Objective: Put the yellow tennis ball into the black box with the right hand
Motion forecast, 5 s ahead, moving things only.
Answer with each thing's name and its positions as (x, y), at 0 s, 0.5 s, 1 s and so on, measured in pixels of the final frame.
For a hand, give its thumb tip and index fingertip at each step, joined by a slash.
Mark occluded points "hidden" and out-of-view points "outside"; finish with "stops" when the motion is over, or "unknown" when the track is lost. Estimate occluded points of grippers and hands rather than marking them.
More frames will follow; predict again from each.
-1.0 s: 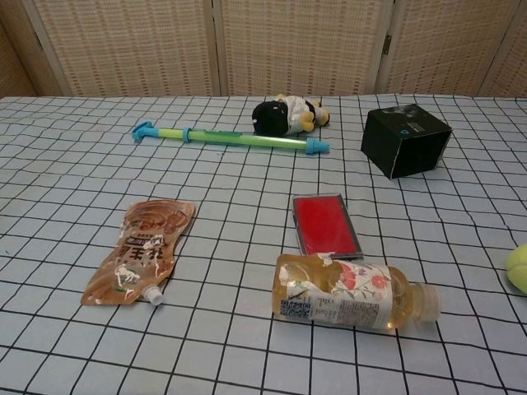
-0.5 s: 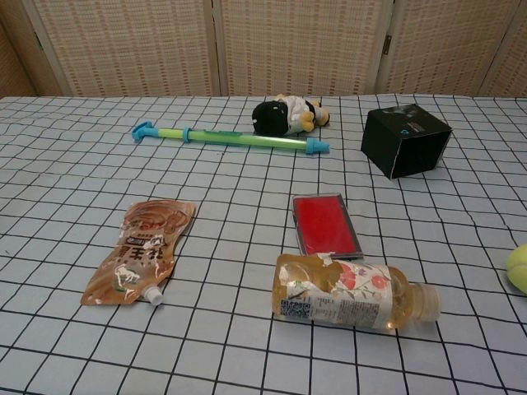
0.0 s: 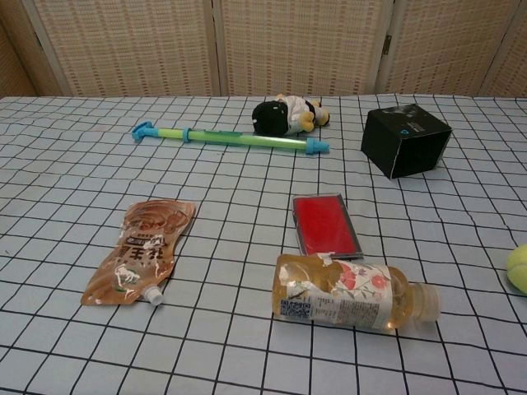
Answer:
yellow tennis ball: (525, 270) (525, 270) (525, 270) (525, 261) (513, 245) (495, 225) (478, 207) (470, 200) (457, 193) (449, 187) (441, 177)
five-fingered robot hand: outside outside outside outside (525, 304)/(525, 296) (525, 288)/(520, 281) (514, 265)/(505, 261) (497, 253)/(487, 249) (484, 245)/(475, 241) (474, 235)/(466, 230) (463, 219)/(456, 215)

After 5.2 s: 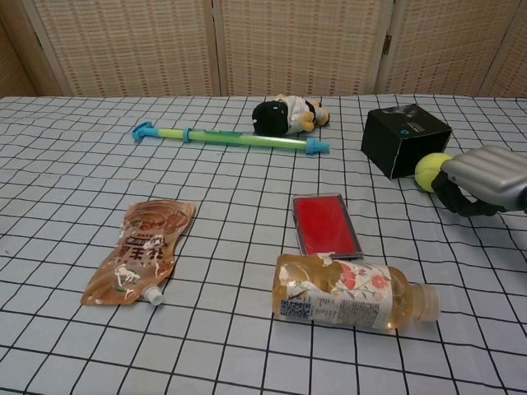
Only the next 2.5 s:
yellow tennis ball: (437, 173) (435, 168) (417, 162) (395, 146) stops
five-fingered robot hand: (458, 212)/(451, 208) (454, 202)/(448, 199) (435, 216)/(431, 193) (430, 220)/(401, 151) (440, 203)/(423, 138) outside

